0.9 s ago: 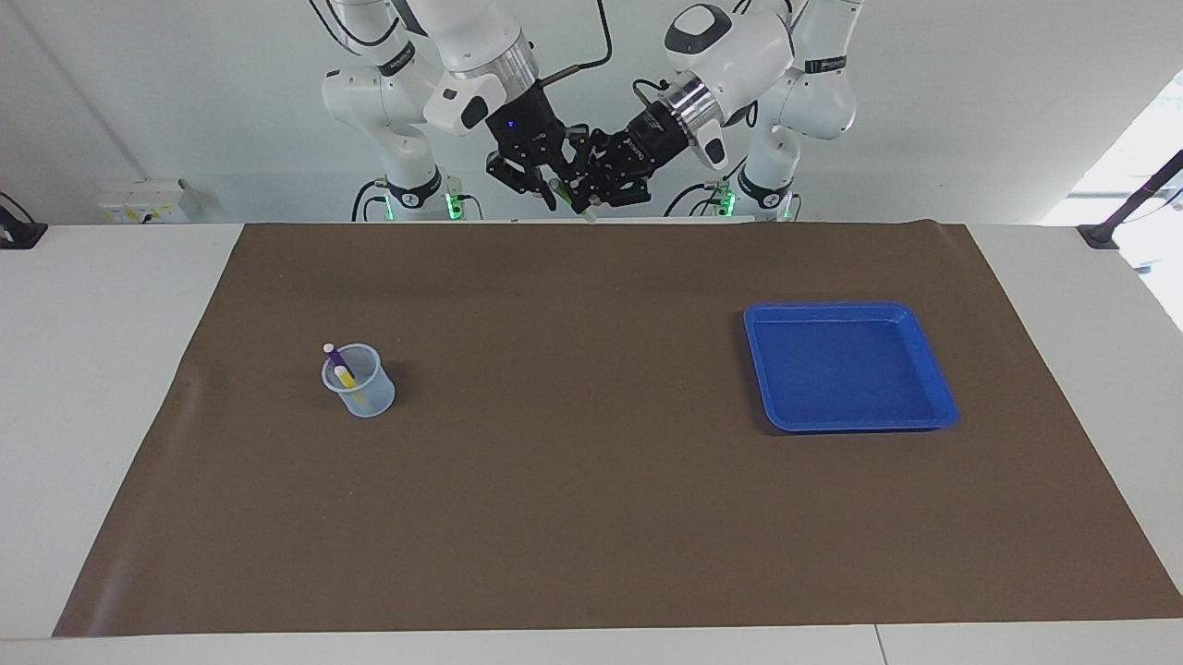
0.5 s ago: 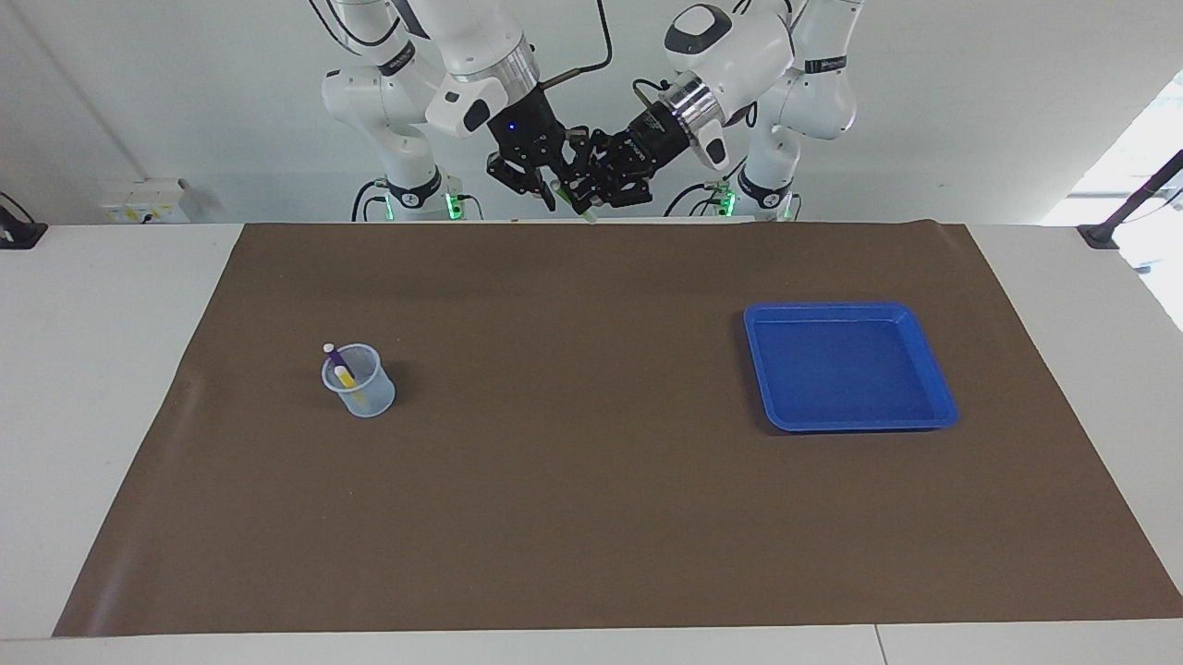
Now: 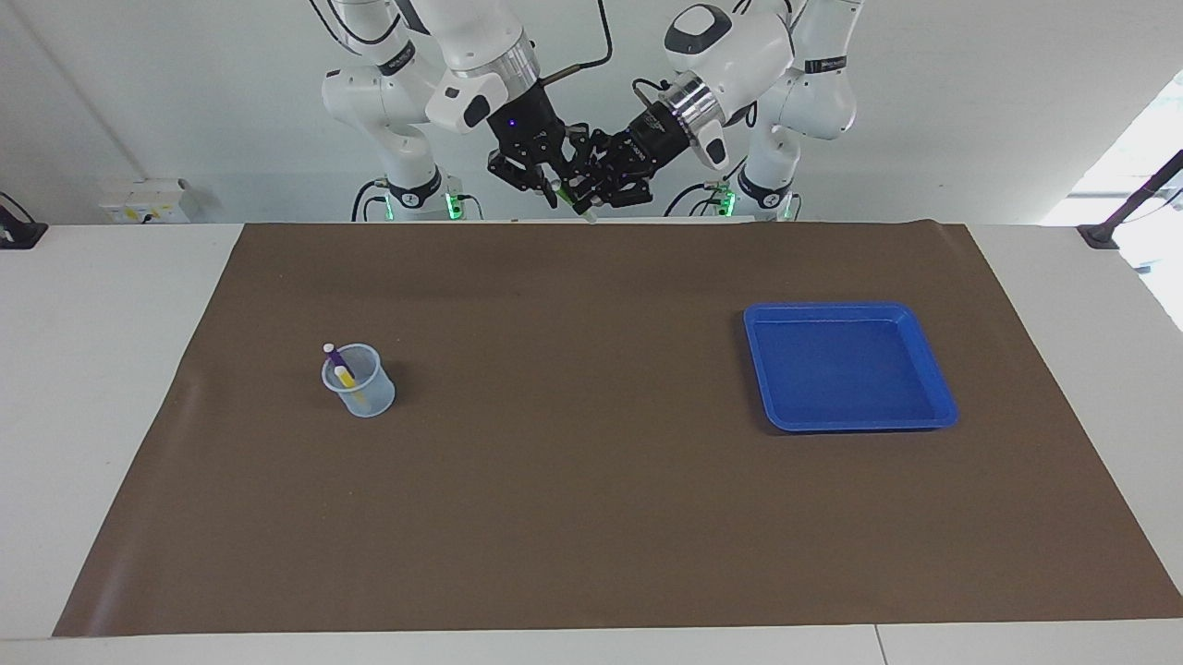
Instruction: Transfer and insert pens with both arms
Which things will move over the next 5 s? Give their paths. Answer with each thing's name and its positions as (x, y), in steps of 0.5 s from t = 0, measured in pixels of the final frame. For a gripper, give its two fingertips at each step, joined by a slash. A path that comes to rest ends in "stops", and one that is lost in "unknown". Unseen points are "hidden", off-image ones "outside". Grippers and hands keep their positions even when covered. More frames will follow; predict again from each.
green pen: (573, 201) (571, 201) (488, 256) (401, 303) (349, 334) (346, 347) (351, 357) (357, 367) (361, 374) stops
robot's left gripper: (573, 211)/(567, 203) (572, 211)/(566, 203) (589, 222)/(561, 186) (606, 234)/(572, 192) (646, 269)/(615, 233) (704, 293)/(687, 258) (739, 303)/(726, 270) (794, 300)/(804, 271) (840, 292)/(871, 263) (856, 246)/(912, 238) (839, 246)/(898, 245)
robot's right gripper: (553, 205)/(570, 200) (556, 203)/(568, 199) (480, 248)/(493, 245) (386, 299)/(398, 296) (328, 328)/(341, 325) (331, 339)/(343, 336) (338, 357)/(350, 354) (345, 366)/(356, 363) (350, 368)/(361, 365) (351, 368)/(364, 365) (328, 368)/(381, 354)

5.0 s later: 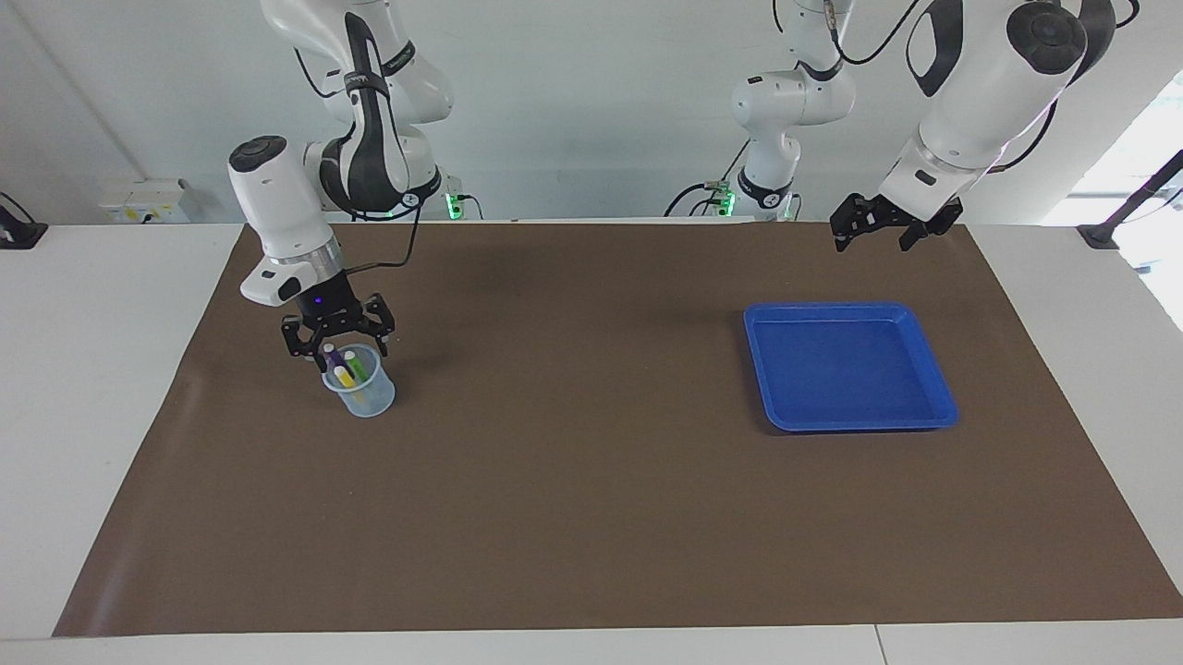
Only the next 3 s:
robot's left gripper: (839, 248)/(899, 247) (849, 268)/(911, 267) (842, 269)/(902, 268) (839, 256)/(901, 256) (841, 245)/(903, 245) stops
robot's right gripper: (327, 368)/(382, 354) (314, 354)/(372, 339) (250, 292)/(316, 287) (227, 252)/(296, 252) (230, 247)/(298, 249) stops

